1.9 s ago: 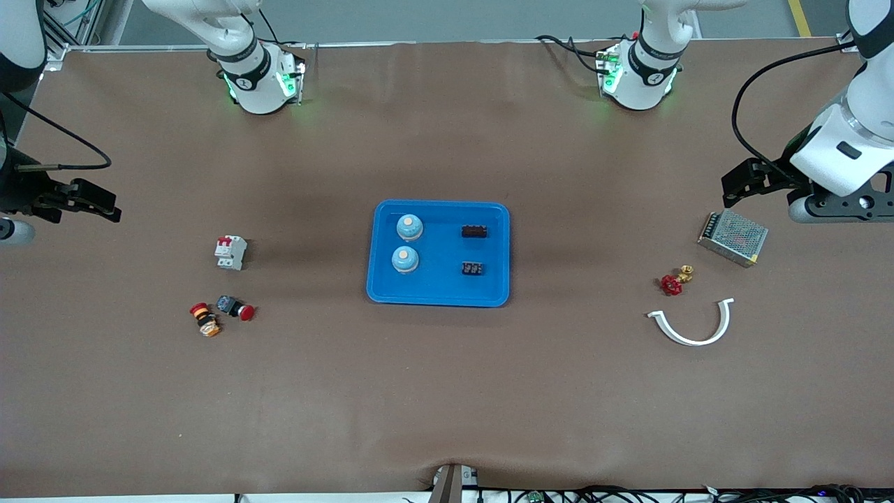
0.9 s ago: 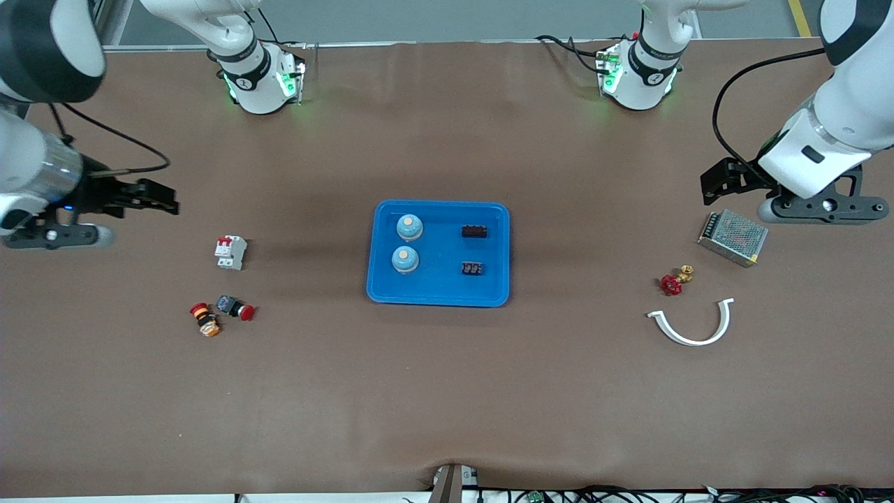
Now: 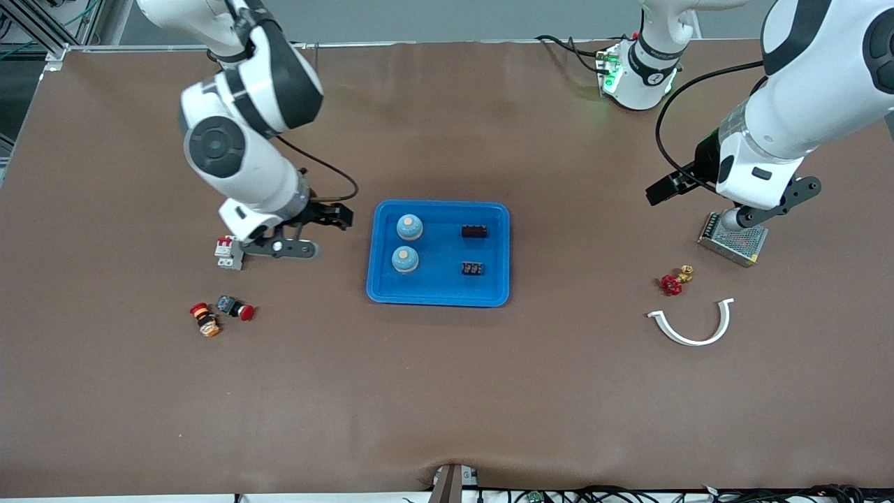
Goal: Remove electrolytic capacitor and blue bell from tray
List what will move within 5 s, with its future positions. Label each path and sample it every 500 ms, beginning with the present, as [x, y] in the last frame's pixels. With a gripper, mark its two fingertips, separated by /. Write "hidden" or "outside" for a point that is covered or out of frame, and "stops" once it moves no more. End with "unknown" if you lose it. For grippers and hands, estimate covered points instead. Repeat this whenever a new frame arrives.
blue bell: [405, 260] [405, 260] [405, 260] [405, 260] [405, 260] [405, 260] [405, 260] [405, 260] [405, 260] [405, 260] [385, 268]
robot's left gripper: [651, 200]/[694, 179] [621, 219]/[651, 186] [598, 236]/[613, 196] [566, 240]/[573, 198] [536, 236]/[542, 196] [515, 235]/[520, 195] [497, 236]/[499, 198] [484, 236]/[486, 200] [476, 232]/[479, 197] [476, 239]/[480, 205] [477, 243]/[480, 210]
robot's right gripper: [301, 222]/[344, 225] [341, 252]/[381, 254] [359, 268]/[397, 269] [374, 265]/[411, 265] [379, 261]/[415, 261] [382, 259]/[418, 258] [384, 264]/[420, 263] [386, 263]/[421, 262] [389, 264]/[418, 263] [392, 264]/[416, 264] [385, 266]/[410, 263]

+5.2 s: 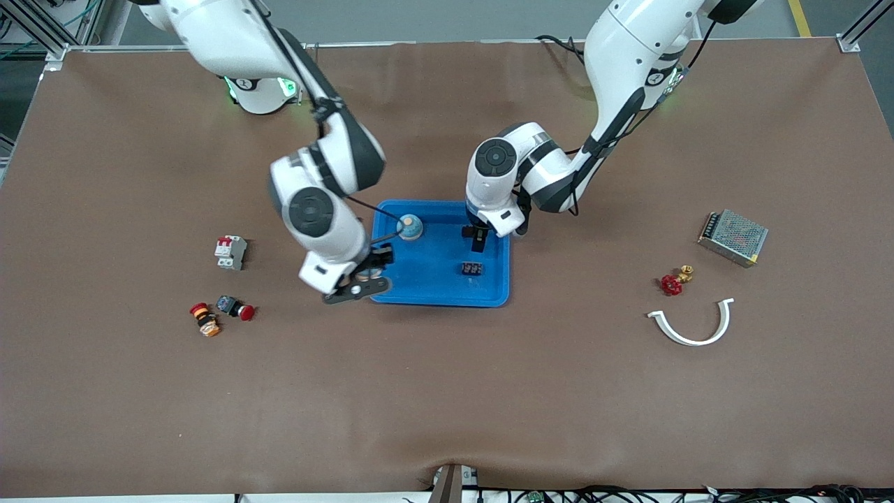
blue bell: [369, 275] hidden hidden [127, 291] [138, 286] [149, 286] [160, 288] stops
robot's left gripper: [476, 246]/[481, 213] [472, 250]/[476, 217] [470, 249]/[475, 217] [472, 245]/[475, 227] [466, 240]/[468, 228] [471, 244]/[475, 233] [483, 244]/[491, 234] [515, 246]/[527, 239] [543, 247]/[556, 242] [561, 237]/[574, 234] [574, 225]/[588, 224]
robot's right gripper: [355, 272]/[382, 265] [245, 305]/[270, 286] [160, 315]/[181, 290] [117, 306]/[134, 281] [128, 299]/[144, 276] [144, 296]/[159, 274] [154, 301]/[170, 280] [157, 304]/[175, 279] [153, 307]/[178, 276] [153, 285]/[186, 258] [212, 258]/[254, 242]

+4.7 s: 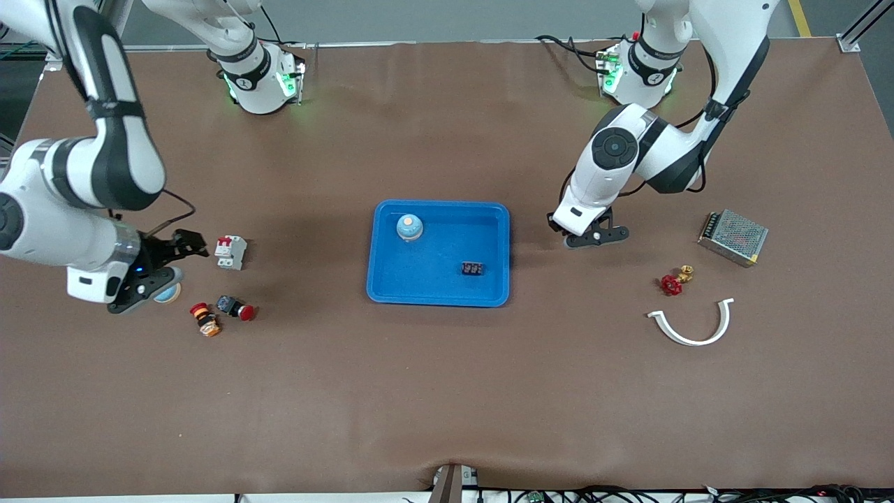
blue bell: [409, 226] [409, 226] [409, 226] [409, 226] [409, 226] [409, 226] [409, 226] [409, 226] [409, 226] [397, 229] [346, 238]
robot's left gripper: [564, 232]/[577, 230] [576, 222]/[589, 221] [578, 211]/[591, 211] [577, 204]/[589, 204] [575, 200]/[588, 200] [577, 200]/[590, 201] [570, 200]/[582, 201] [564, 198]/[576, 199] stops
robot's right gripper: [168, 277]/[204, 253] [236, 249]/[279, 236] [327, 217]/[369, 215] [366, 214]/[404, 215] [380, 220]/[416, 220] [386, 222]/[421, 222] [389, 226]/[423, 226] [391, 228]/[425, 227] [398, 228]/[422, 228] [398, 230]/[423, 230] [343, 232]/[370, 229]

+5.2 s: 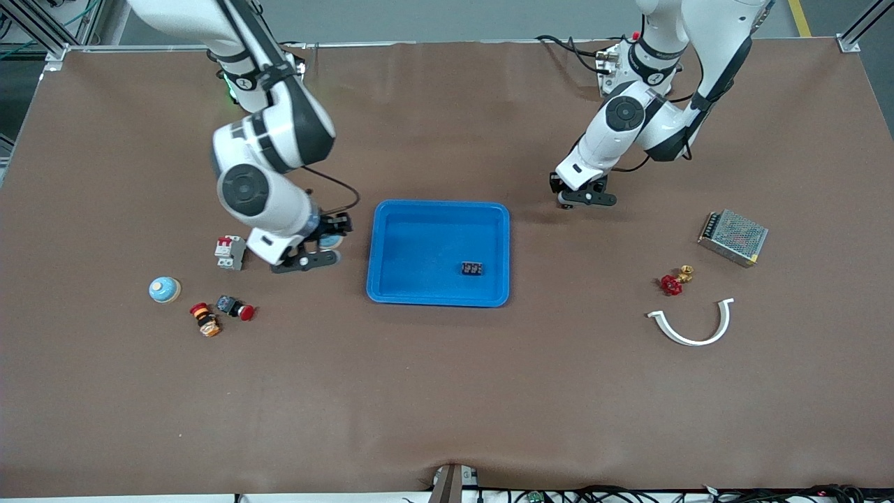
blue bell: [330, 240] [289, 252] [278, 261] [281, 267] stops
robot's left gripper: [559, 198]/[571, 200] [556, 198]/[576, 200] [550, 200]/[583, 202] [563, 223]/[598, 222] [585, 247]/[620, 239] [570, 258]/[596, 237] [540, 269]/[553, 239] [521, 272]/[528, 238] [502, 288]/[505, 253] [489, 290]/[490, 255] [480, 288]/[481, 253]
robot's right gripper: [316, 236]/[344, 231] [275, 250]/[302, 242] [261, 264]/[287, 255] [265, 271]/[290, 263] [269, 273]/[293, 265] [262, 275]/[296, 263] [251, 268]/[287, 255] [202, 233]/[244, 221] [109, 207]/[160, 199] [66, 207]/[122, 199] [58, 215]/[114, 209]

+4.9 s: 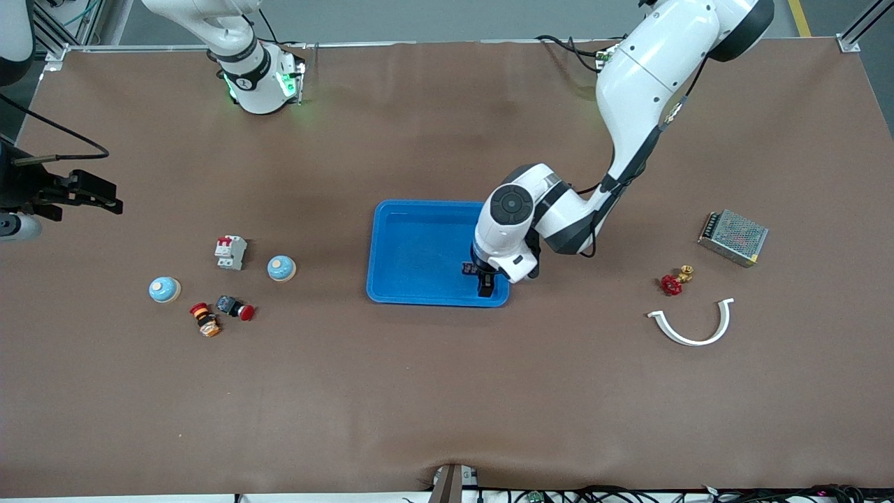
robot's left gripper: [481, 289]/[482, 255] [478, 288]/[479, 254] [474, 285]/[475, 251] [473, 283]/[474, 249] [469, 278]/[470, 250] [470, 271]/[470, 259] [478, 273]/[480, 260] [479, 275]/[485, 264] [495, 275]/[505, 266] [525, 267]/[538, 262] [548, 260]/[561, 259]
robot's right gripper: [64, 215]/[119, 209] [48, 215]/[103, 211] [48, 217]/[103, 212] [46, 221]/[103, 217] stops

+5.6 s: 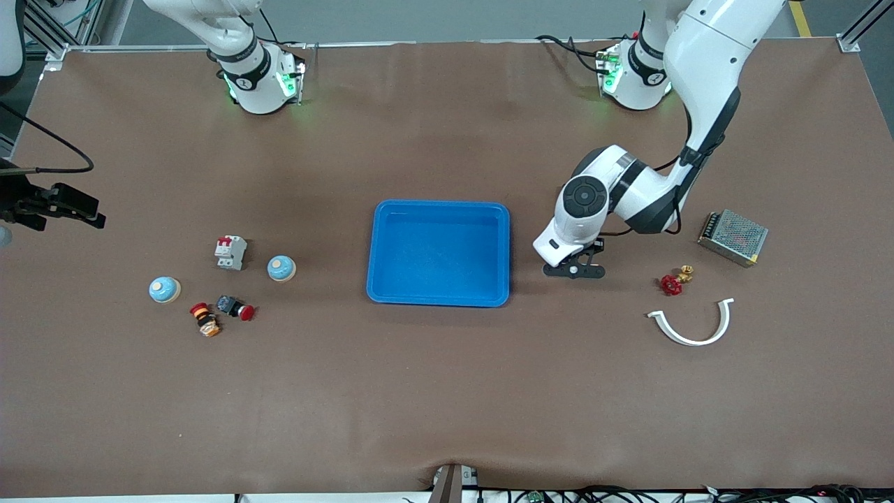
robot's left gripper: [562, 254]/[575, 255] [560, 247]/[574, 248] [559, 243]/[572, 244] [558, 241]/[570, 242] [559, 241]/[572, 242] [559, 241]/[572, 242] [552, 239]/[581, 242] [560, 247]/[596, 249] [582, 262]/[621, 264] [619, 279]/[660, 281] [658, 290]/[703, 291]
robot's right gripper: [47, 226]/[101, 223] [50, 226]/[105, 223] [66, 233]/[120, 228] [71, 241]/[124, 237] [77, 242]/[130, 237] [75, 243]/[128, 238] [98, 245]/[150, 238] [83, 231]/[136, 226] stops

